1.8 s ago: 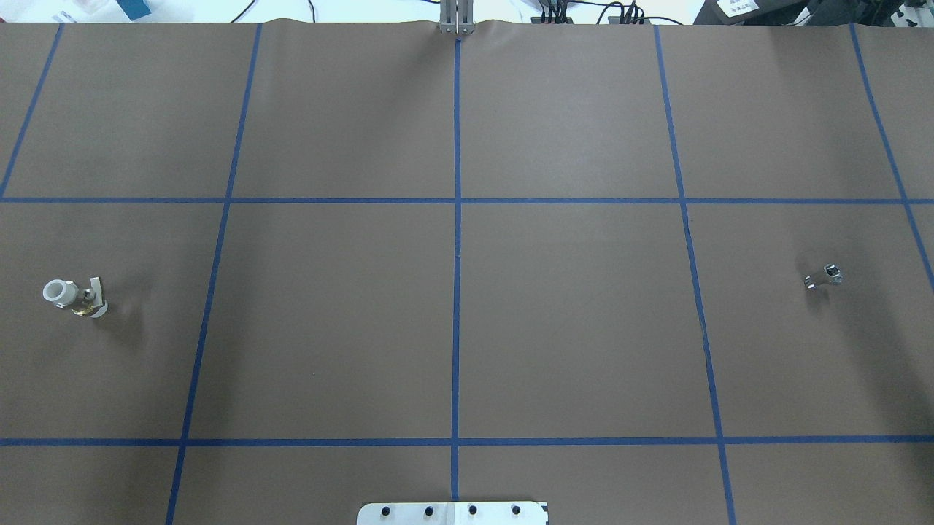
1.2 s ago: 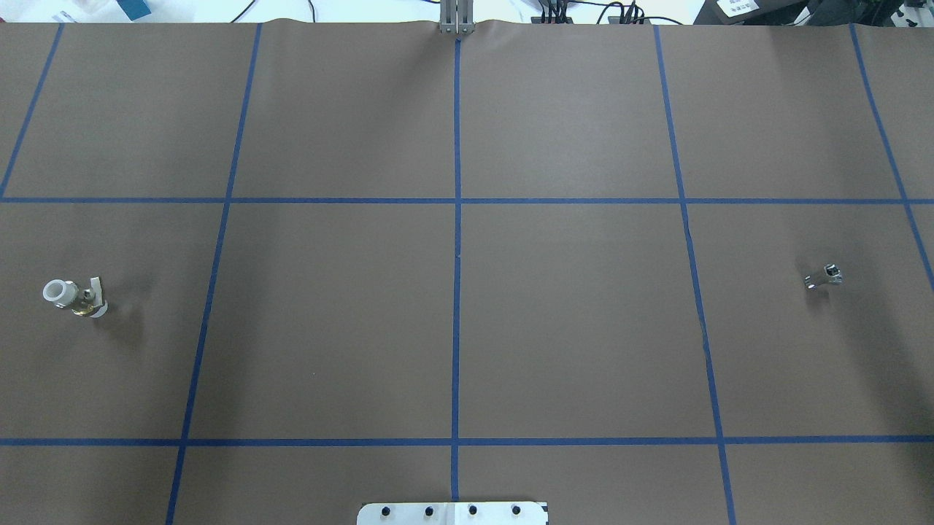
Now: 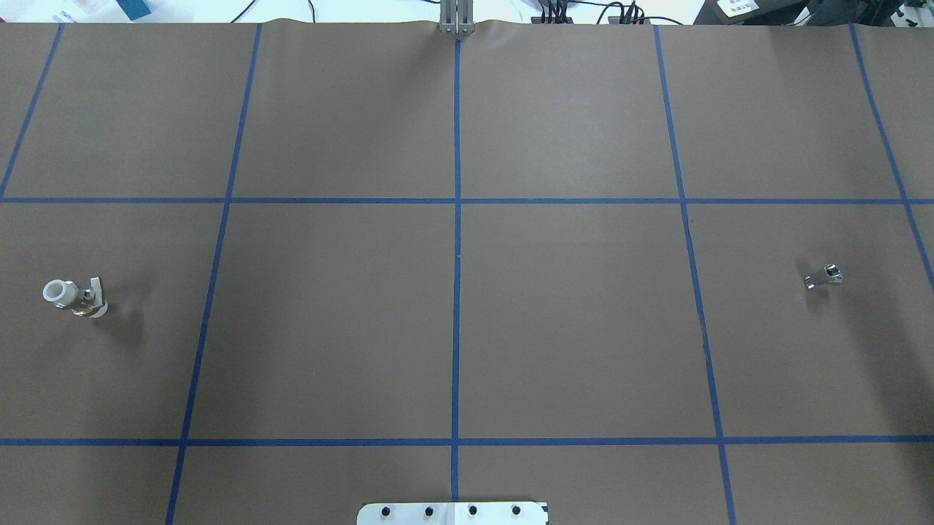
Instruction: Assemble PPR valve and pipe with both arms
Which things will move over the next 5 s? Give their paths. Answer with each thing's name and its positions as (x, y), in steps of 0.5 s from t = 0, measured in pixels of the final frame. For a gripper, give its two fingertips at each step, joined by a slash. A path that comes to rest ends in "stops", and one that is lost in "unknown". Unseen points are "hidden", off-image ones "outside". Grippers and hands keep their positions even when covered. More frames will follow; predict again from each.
white PPR valve with handle: (76, 298) (76, 298) (76, 298) (76, 298) (78, 299) (83, 301) (156, 283) (278, 251) (399, 219) (438, 211) (460, 209)
robot's left gripper: outside outside/(1, 268) (8, 273)/(69, 279) (25, 277)/(83, 284) (34, 284)/(83, 289) (51, 291)/(74, 293) (87, 282)/(108, 283) (237, 246)/(260, 244) (378, 215)/(402, 214) (438, 193)/(461, 192) (445, 203)/(466, 202)

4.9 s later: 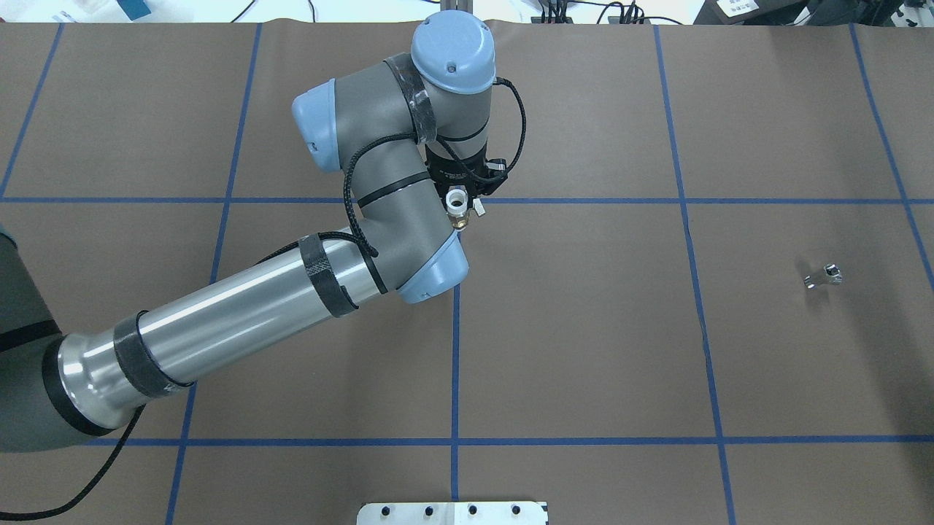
robot's left gripper: (444, 201)/(466, 200) (445, 206)/(466, 205) (446, 214)/(468, 213) (445, 215)/(467, 214) (431, 208)/(477, 205) (358, 205)/(416, 201) (204, 229)/(264, 235) (138, 231)/(199, 240) (130, 232)/(191, 242) stops
robot's right gripper: outside outside outside outside outside outside (877, 256)/(930, 249) (817, 259)/(869, 259) (807, 266)/(856, 266) (798, 267)/(843, 267) (802, 271)/(837, 270)

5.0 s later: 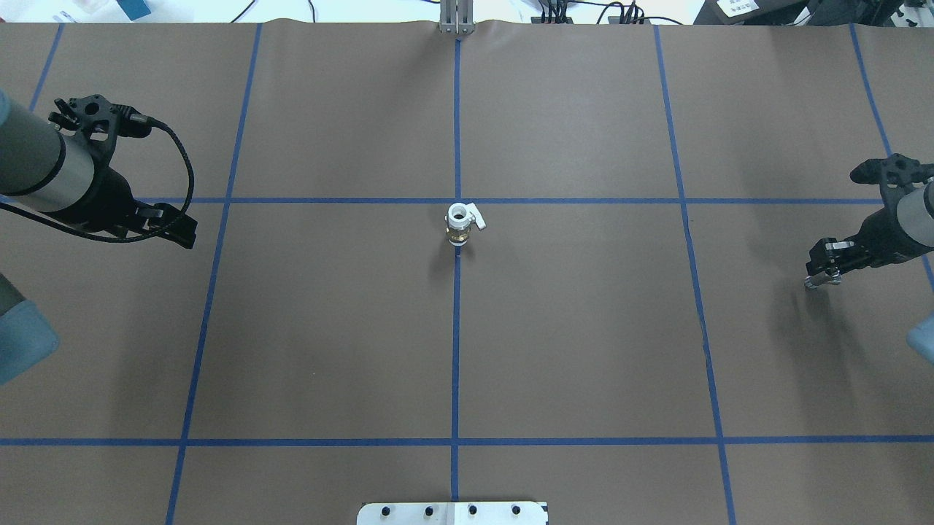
small chrome pipe fitting: (823, 277) (818, 273) (777, 248) (618, 195) (507, 187) (450, 193) (451, 195) (456, 194) stops
robot's left gripper: (128, 230)/(190, 240) (129, 230)/(190, 240) (128, 230)/(190, 240) (105, 224)/(167, 236) (82, 221)/(143, 235) stops
robot's right gripper: (802, 271)/(837, 270) (812, 273)/(827, 272) (774, 241)/(789, 242) (616, 180)/(633, 185) (465, 178)/(482, 184) (440, 190)/(457, 196) (442, 191)/(459, 197) (449, 193)/(465, 199) stops

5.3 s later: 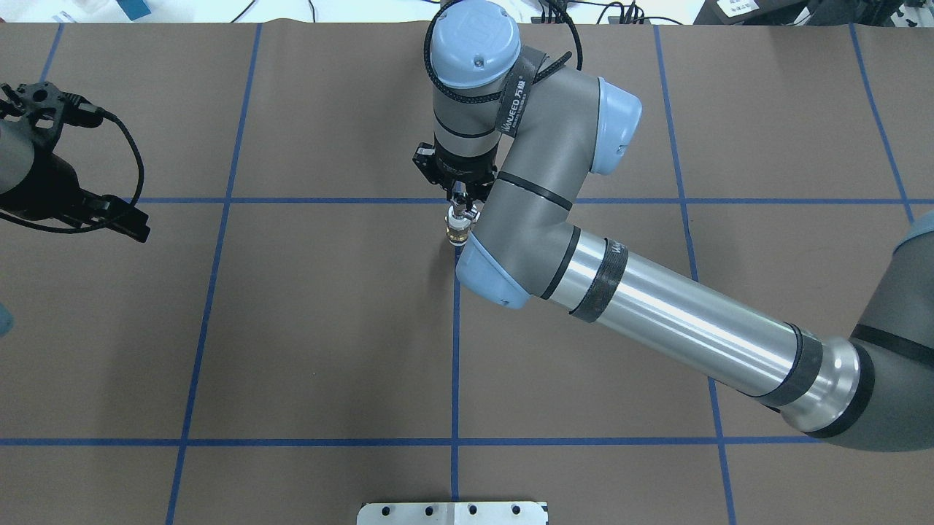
robot's left gripper: (83, 220)/(143, 234) (83, 220)/(144, 234) (82, 220)/(143, 234) (81, 220)/(142, 234) (81, 220)/(142, 234) (62, 217)/(122, 232) outside/(22, 233) outside outside outside outside
robot's right gripper: (452, 199)/(468, 205) (453, 205)/(469, 210) (452, 206)/(468, 211) (446, 201)/(475, 211) (440, 184)/(482, 199) (542, 172)/(601, 192) (735, 204)/(798, 207) (907, 231)/outside outside outside outside

